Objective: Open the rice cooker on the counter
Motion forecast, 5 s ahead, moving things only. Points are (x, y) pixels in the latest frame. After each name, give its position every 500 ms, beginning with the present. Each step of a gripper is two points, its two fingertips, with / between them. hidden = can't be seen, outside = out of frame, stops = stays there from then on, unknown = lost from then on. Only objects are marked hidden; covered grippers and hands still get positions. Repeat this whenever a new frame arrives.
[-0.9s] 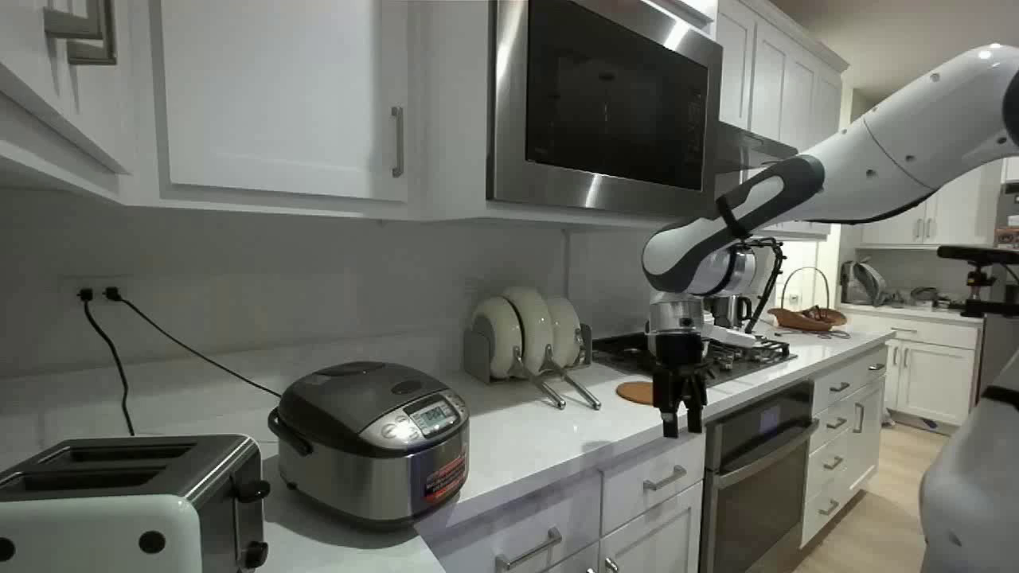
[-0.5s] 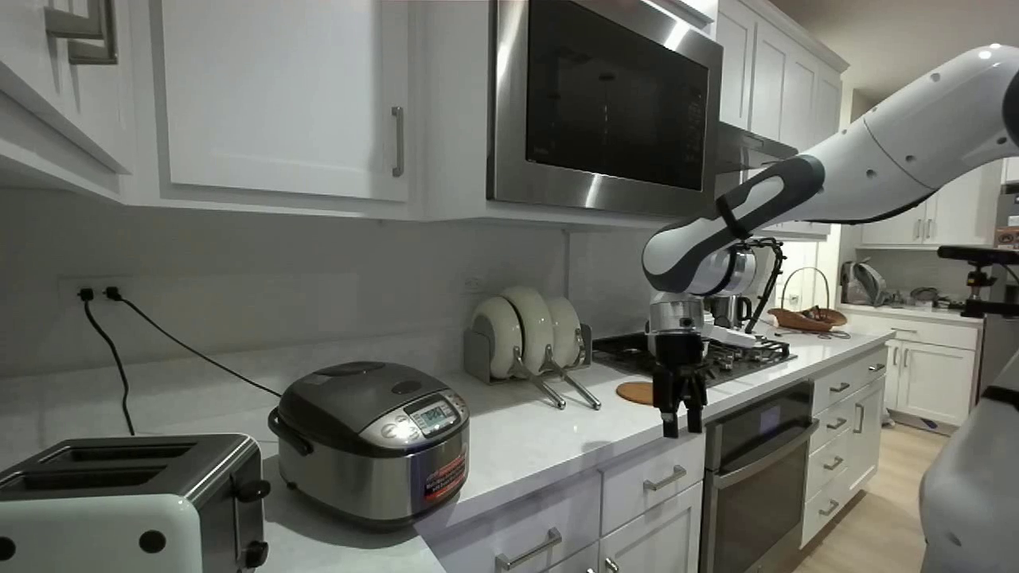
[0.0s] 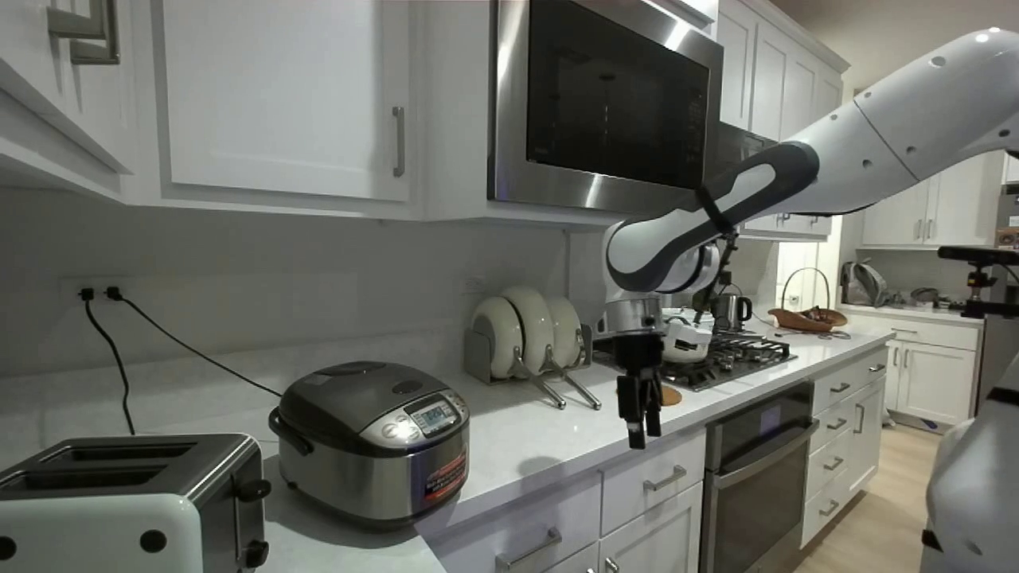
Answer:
gripper: (652, 436)/(638, 447) (594, 437)/(592, 463) (536, 414)/(530, 456) (508, 398)/(490, 437) (503, 371)/(482, 401) (477, 363)/(470, 373) (443, 381)/(442, 382) (418, 383)/(418, 383) (408, 378)/(408, 378) stops

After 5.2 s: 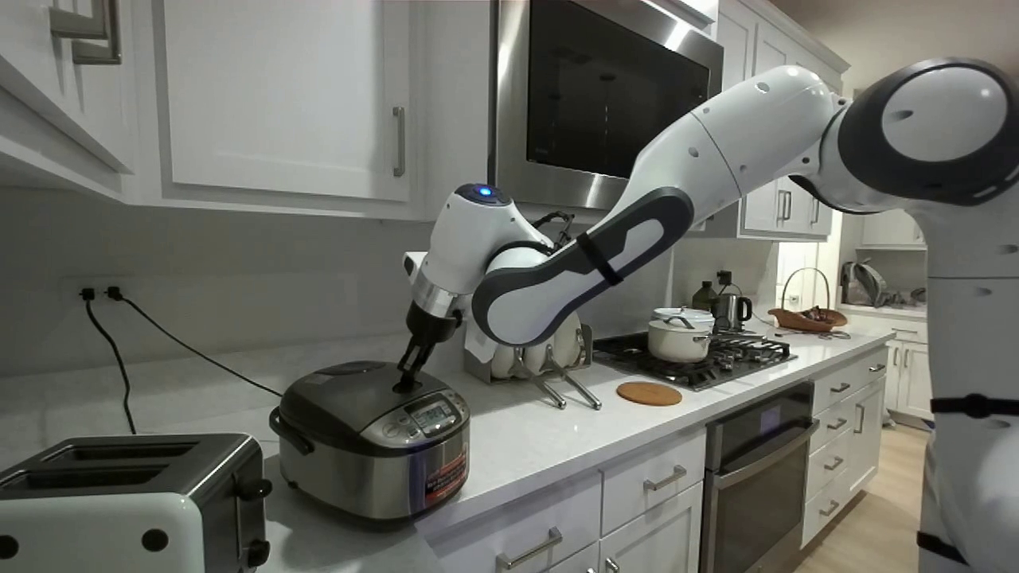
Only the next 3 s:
silver and black rice cooker: (373, 441) (373, 436) (372, 431) (371, 425) (370, 419) stops
gripper: (406, 379)/(406, 379) (402, 369)/(402, 369) (390, 324)/(390, 324) (390, 288)/(390, 288) (406, 277)/(406, 277) (440, 278)/(440, 279) (522, 246)/(520, 251)

